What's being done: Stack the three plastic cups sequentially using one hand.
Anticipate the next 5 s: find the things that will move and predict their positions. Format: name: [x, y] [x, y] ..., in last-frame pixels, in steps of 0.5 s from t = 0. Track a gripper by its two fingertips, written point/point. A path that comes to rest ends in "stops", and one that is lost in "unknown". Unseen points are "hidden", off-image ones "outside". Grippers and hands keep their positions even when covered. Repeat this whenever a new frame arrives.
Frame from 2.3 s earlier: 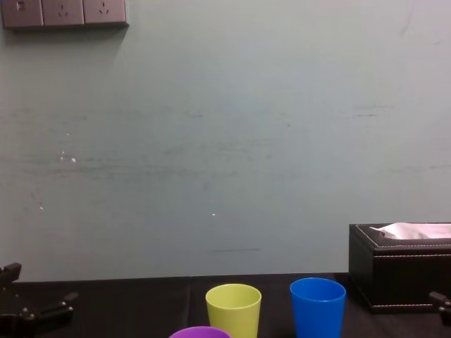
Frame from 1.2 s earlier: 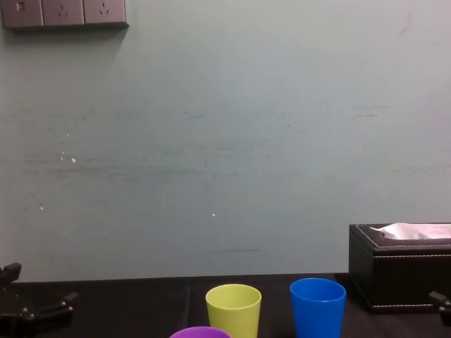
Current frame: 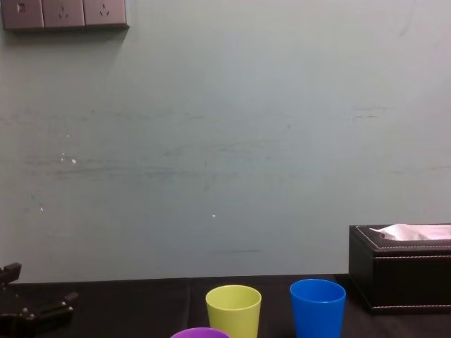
blue plastic cup: [318, 312] [318, 312] [318, 312] [318, 312] [318, 312] [318, 312] [318, 312] [318, 312] [318, 312] [315, 304] [304, 270]
right gripper: [432, 297]/[450, 278] [365, 337]/[407, 323] [330, 337]/[376, 316] [310, 335]/[356, 310] [300, 332]/[345, 307] [295, 329]/[339, 305] [293, 327]/[336, 304] [290, 325]/[333, 303] [291, 324]/[329, 303] [291, 315]/[325, 297] [279, 275]/[313, 259]

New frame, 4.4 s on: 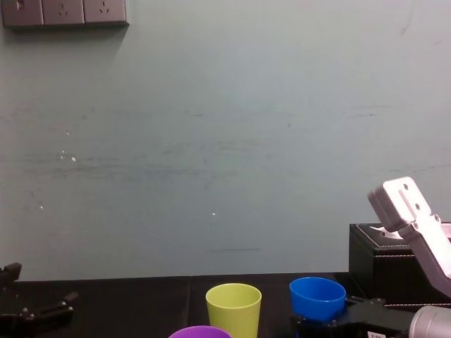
blue plastic cup: [317, 311] [306, 277] [295, 243] [271, 241] [247, 239] [234, 242] [234, 252] [232, 260] [229, 267] [233, 302] [234, 311]
right gripper: [293, 323]/[327, 305] [281, 283]/[316, 267] [269, 243]/[304, 228] [246, 242]/[280, 227] [222, 241]/[256, 225] [208, 245]/[242, 229] [209, 255]/[243, 238] [208, 263]/[241, 246] [204, 270]/[237, 252] [200, 272]/[244, 251] [211, 271]/[257, 247]

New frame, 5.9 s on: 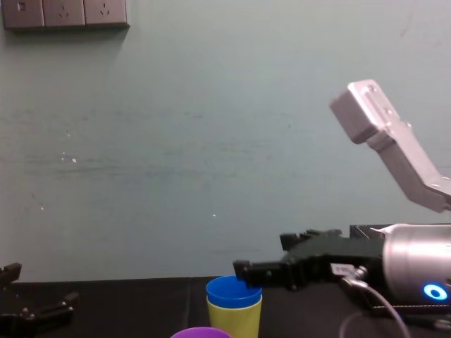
right gripper: [236, 268]/[283, 242] [229, 293]/[277, 276] [221, 318]/[271, 310] [212, 337]/[264, 337] [198, 337]/[249, 337] [186, 337]/[238, 337] [180, 337]/[232, 337] [176, 337]/[226, 337] [175, 337]/[225, 337] [174, 337]/[223, 337] [172, 337]/[221, 337]

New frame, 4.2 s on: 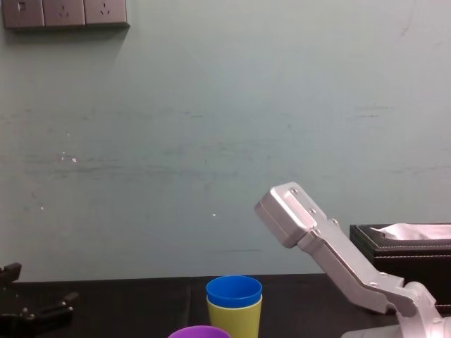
purple plastic cup: [200, 334] [201, 333] [201, 331] [201, 331] [201, 331] [201, 324] [200, 314] [200, 303] [201, 261] [218, 224] [235, 242]
right gripper: [175, 337]/[225, 337] [173, 337]/[222, 337] [171, 337]/[220, 337] [171, 337]/[215, 337] [171, 337]/[212, 337] [171, 336]/[212, 331] [172, 333]/[211, 320] [172, 330]/[210, 309] [173, 279]/[210, 258] [192, 238]/[227, 221] [211, 254]/[244, 237]

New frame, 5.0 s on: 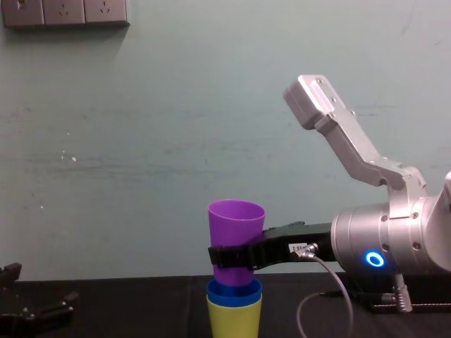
purple plastic cup: [235, 242] [234, 249] [233, 256] [234, 278] [234, 303] stops
right gripper: [211, 254]/[244, 237] [209, 262]/[242, 244] [209, 270]/[241, 251] [207, 275]/[245, 255] [204, 276]/[251, 254] [229, 235]/[280, 218] [307, 268]/[370, 257] [314, 285]/[378, 271] [321, 302]/[387, 285] [323, 306]/[388, 287] [323, 306]/[388, 287]

